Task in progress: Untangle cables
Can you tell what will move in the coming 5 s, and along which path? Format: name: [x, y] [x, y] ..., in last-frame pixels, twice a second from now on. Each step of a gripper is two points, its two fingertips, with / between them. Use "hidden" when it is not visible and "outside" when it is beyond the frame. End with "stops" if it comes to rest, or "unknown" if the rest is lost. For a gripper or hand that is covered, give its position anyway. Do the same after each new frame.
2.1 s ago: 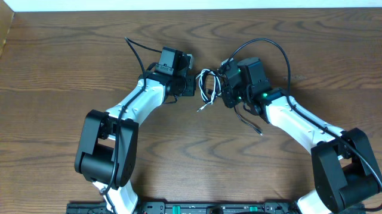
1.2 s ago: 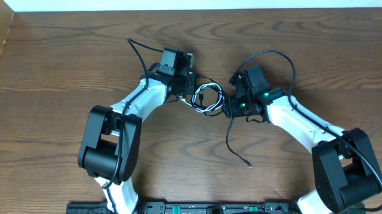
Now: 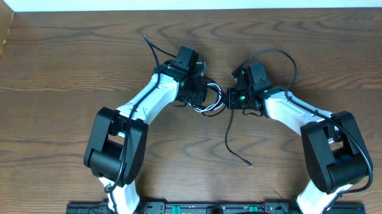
white cable: [208, 99] [206, 99] [205, 99] [204, 98] [206, 97] [209, 94] [210, 93] [213, 93] stops
black cable: [218, 111] [215, 111] [212, 112] [210, 112] [211, 111] [213, 108] [213, 107] [214, 106] stops
robot's left gripper: [201, 97]/[206, 98] [192, 102]/[198, 102] [191, 104]/[200, 104] [188, 108]/[196, 107] [186, 108]/[194, 104] [188, 106]/[192, 104] [182, 106]/[191, 101] [187, 103]/[196, 98] [191, 101]/[200, 97] [194, 95]/[203, 90] [197, 96]/[204, 92]
robot's right gripper: [223, 100]/[226, 100] [221, 109]/[225, 110] [219, 98]/[224, 98] [231, 95]/[237, 95] stops

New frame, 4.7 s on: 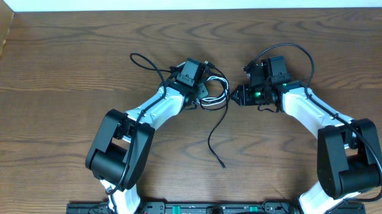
white cable: [215, 92] [215, 92] [211, 93] [204, 93] [202, 93] [202, 93] [206, 93] [206, 93] [204, 100] [205, 105] [205, 109]
black cable: [215, 105] [215, 105] [212, 106] [209, 106] [207, 106] [207, 106] [208, 106] [208, 106] [204, 115] [202, 120] [201, 123]
robot's left gripper: [194, 94]/[203, 90] [199, 98]/[206, 95] [195, 99]/[198, 98] [182, 87]/[183, 87] [178, 88]/[186, 83] [180, 97]/[188, 93] [187, 96]/[195, 93] [186, 99]/[194, 96] [188, 104]/[190, 103] [193, 107]/[196, 107] [193, 106]/[197, 107]
robot's right gripper: [231, 96]/[240, 96] [231, 96]/[240, 96] [231, 96]/[240, 96] [235, 96]/[243, 96] [234, 96]/[244, 96] [232, 97]/[242, 96] [228, 98]/[239, 97] [226, 96]/[236, 95] [225, 97]/[235, 96] [218, 100]/[226, 98] [217, 102]/[222, 101]

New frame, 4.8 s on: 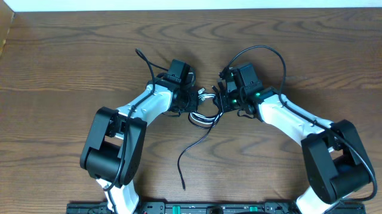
white cable: [205, 109] [205, 110] [205, 110] [205, 111] [205, 111] [205, 111] [205, 111] [205, 112] [206, 107] [207, 99] [207, 95]
black cable: [201, 122] [201, 123] [200, 124] [200, 124] [199, 125] [199, 125] [199, 125] [199, 125] [199, 121] [200, 113] [198, 108]
robot's left gripper: [193, 107]/[197, 107] [193, 106]/[197, 107] [188, 99]/[196, 99] [199, 113]/[207, 113] [193, 124]/[201, 124] [184, 120]/[194, 120] [185, 123]/[197, 123] [201, 123]/[215, 125] [185, 124]/[200, 126] [182, 116]/[196, 114] [192, 105]/[198, 102]
robot's right gripper: [214, 101]/[223, 99] [227, 99]/[228, 98] [226, 99]/[230, 98] [217, 101]/[225, 100] [210, 105]/[217, 104] [216, 103]/[216, 103] [213, 108]/[220, 108] [214, 112]/[218, 112] [215, 106]/[215, 106] [220, 99]/[220, 99] [222, 98]/[222, 98]

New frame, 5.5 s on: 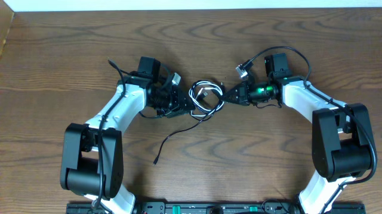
white cable: [206, 98] [206, 107] [207, 108] [207, 108] [206, 108] [206, 108] [207, 108] [208, 107] [207, 103] stops
black cable: [197, 111] [197, 118] [198, 119] [198, 119] [198, 119] [198, 119] [198, 119] [200, 118] [199, 115] stops
robot's left gripper: [190, 111]/[195, 108] [189, 112]/[195, 109] [190, 113]/[197, 111] [187, 114]/[196, 111] [187, 107]/[196, 105] [177, 112]/[186, 109] [184, 116]/[193, 113] [192, 116]/[198, 114] [195, 113]/[196, 113] [180, 107]/[181, 107] [175, 108]/[184, 107]
robot's right gripper: [222, 98]/[222, 98] [222, 98]/[222, 98] [223, 99]/[225, 99] [217, 104]/[221, 104] [214, 106]/[220, 106] [214, 107]/[220, 107] [214, 107]/[220, 107] [215, 106]/[221, 106] [216, 102]/[216, 102] stops

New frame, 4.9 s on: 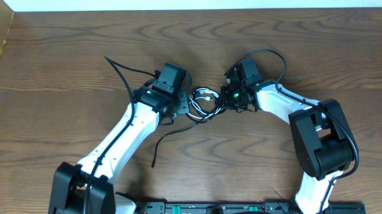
white cable: [205, 103] [205, 102] [205, 100] [207, 87] [198, 67] [195, 67] [193, 63] [193, 58] [194, 57] [197, 58] [195, 62]
black cable: [196, 114] [197, 114] [198, 114] [197, 100] [197, 81] [199, 84] [199, 81] [197, 76] [196, 76] [203, 79] [201, 83]
robot's left gripper: [176, 106]/[183, 105] [183, 103]/[197, 103] [195, 102]/[196, 102] [195, 85]/[196, 85] [187, 70]/[188, 70] [188, 68]/[189, 67] [189, 64]/[189, 63] [188, 63]/[189, 63] [188, 66]/[189, 65] [189, 67]/[190, 67] [190, 62]/[191, 61]
robot's right gripper: [217, 103]/[217, 103] [212, 101]/[212, 101] [214, 98]/[214, 98] [215, 96]/[220, 94] [215, 95]/[216, 92] [207, 85]/[208, 80] [197, 88]/[199, 85] [192, 77]/[193, 77] [197, 81]/[197, 81] [207, 81]/[207, 81] [206, 83]/[207, 84]

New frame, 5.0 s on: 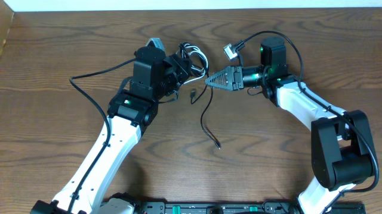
white cable: [195, 62] [192, 60] [189, 58] [187, 53] [190, 58] [196, 66] [201, 70] [199, 73] [205, 82] [207, 88] [212, 96]
black cable: [201, 83] [196, 80] [191, 78] [189, 74] [196, 79] [209, 83] [213, 81] [210, 83] [217, 95] [225, 102] [234, 108]
robot's left gripper: [190, 62]/[191, 61] [187, 61]/[188, 60] [185, 61]/[185, 60] [184, 61]/[185, 60] [184, 66]/[185, 66] [185, 77]/[186, 77] [197, 89]/[198, 90] [201, 94]/[202, 94] [201, 97]/[202, 98] [193, 97]/[194, 98] [187, 95]/[188, 95]
robot's right gripper: [206, 83]/[207, 84] [190, 88]/[192, 87] [179, 79]/[182, 81] [180, 74]/[182, 75] [194, 81]/[194, 81] [209, 84]/[209, 84] [215, 77]/[215, 77] [206, 77]/[206, 77] [213, 92]/[213, 92] [227, 104]/[227, 104] [248, 108]/[248, 108]

